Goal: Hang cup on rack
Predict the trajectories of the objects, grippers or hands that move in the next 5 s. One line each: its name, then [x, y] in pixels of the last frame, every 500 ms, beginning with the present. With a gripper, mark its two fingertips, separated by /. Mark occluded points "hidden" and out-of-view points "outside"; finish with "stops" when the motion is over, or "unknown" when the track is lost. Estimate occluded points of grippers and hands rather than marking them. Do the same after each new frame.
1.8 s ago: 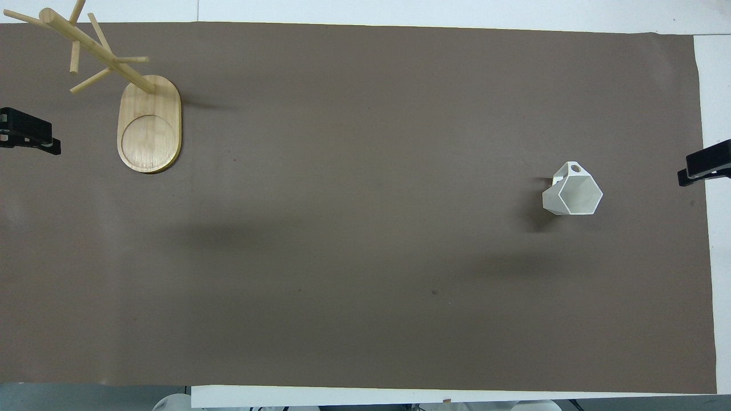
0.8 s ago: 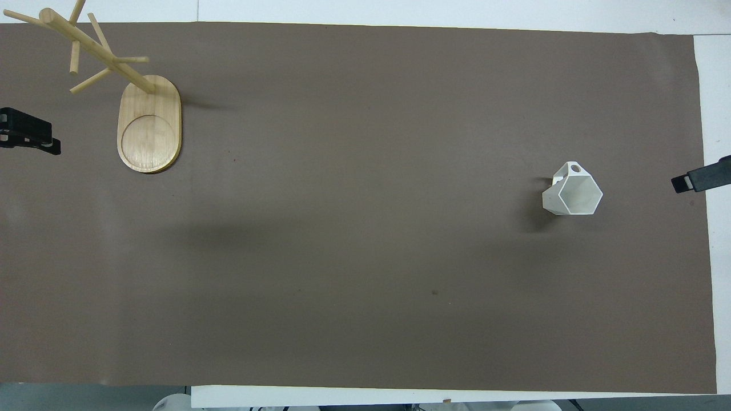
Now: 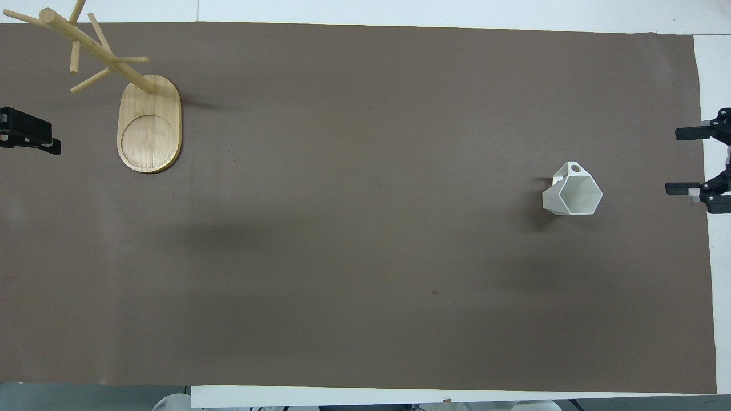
robot's right gripper: [676, 136]/[667, 185] [657, 142]/[651, 196] [630, 150]/[627, 194] [610, 150]/[615, 198] [609, 151]/[615, 197] [626, 159]/[630, 204] [618, 166]/[622, 210] [605, 167]/[609, 210] [596, 172]/[600, 214] [583, 175]/[587, 216] [577, 177]/[582, 218]

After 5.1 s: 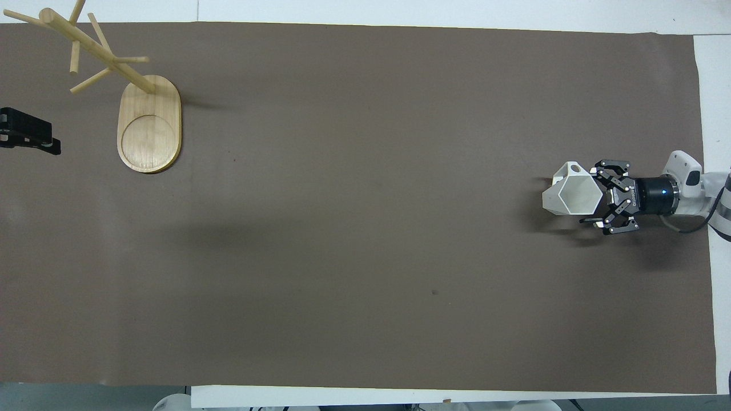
white hexagonal cup: [572, 191] [572, 191] [572, 192] [571, 194] [567, 189] [567, 181] [563, 174] [526, 163] [459, 150] [389, 147] [338, 155]
robot's left gripper: [53, 147]/outside [65, 148]/[5, 155] [75, 151]/[15, 157] [75, 152]/[15, 159] [78, 156]/[20, 163] [99, 162]/[42, 168] [157, 162]/[100, 170] [238, 167]/[183, 177] [244, 165]/[189, 176] stops
robot's right gripper: [575, 178]/[580, 219] [567, 179]/[573, 220] [564, 181]/[570, 221] [557, 183]/[562, 218] [552, 181]/[558, 214] [551, 170]/[555, 203] [550, 168]/[554, 201] [515, 151]/[519, 187] [442, 141]/[446, 179] [379, 133]/[379, 171] [333, 147]/[332, 184]

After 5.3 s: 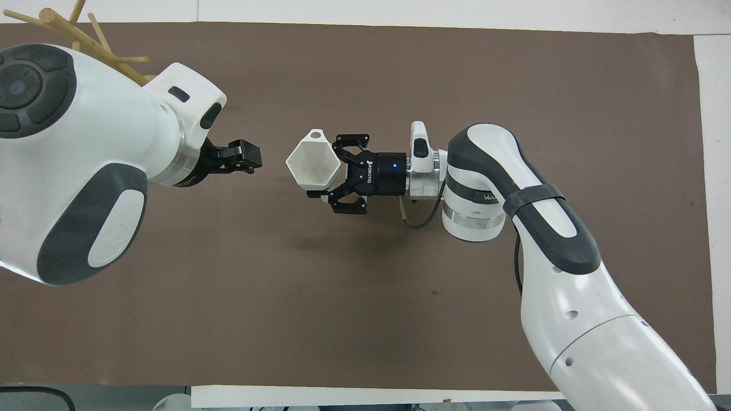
white hexagonal cup: [313, 162] [292, 174] [291, 171] [292, 171] [292, 168] [292, 165] [273, 149] [228, 113] [183, 80] [168, 78] [159, 78]
robot's left gripper: [246, 165]/[191, 176] [262, 166]/[209, 176] [283, 173]/[238, 181] [269, 178]/[265, 179] [269, 177]/[265, 178] [270, 173]/[268, 174] [263, 170]/[261, 171] [202, 119]/[200, 122] [167, 100]/[166, 101] [152, 99]/[150, 100] [142, 95]/[140, 97]
robot's right gripper: [309, 154]/[306, 192] [289, 167]/[286, 205] [288, 161]/[284, 200] [288, 161]/[284, 200] [289, 160]/[284, 199] [308, 147]/[301, 193] [373, 144]/[369, 188] [474, 154]/[478, 200] [562, 156]/[569, 207] [581, 159]/[591, 214] [580, 166]/[577, 210]

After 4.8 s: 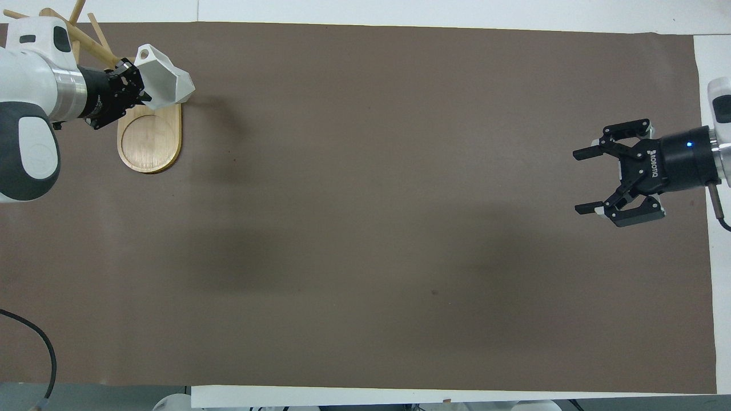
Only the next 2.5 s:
white hexagonal cup: [162, 78] [154, 78] [152, 78] [146, 76] stops
robot's left gripper: [145, 96]/[144, 98] [136, 95]/[135, 97] [136, 91]/[130, 100] [136, 73]/[122, 95] [141, 101]/[98, 134] [87, 140]/[24, 156]
robot's right gripper: [573, 158]/[575, 207] [617, 170]/[592, 197] [665, 170]/[619, 181] outside/[690, 179] outside/[702, 179] outside/[698, 179]

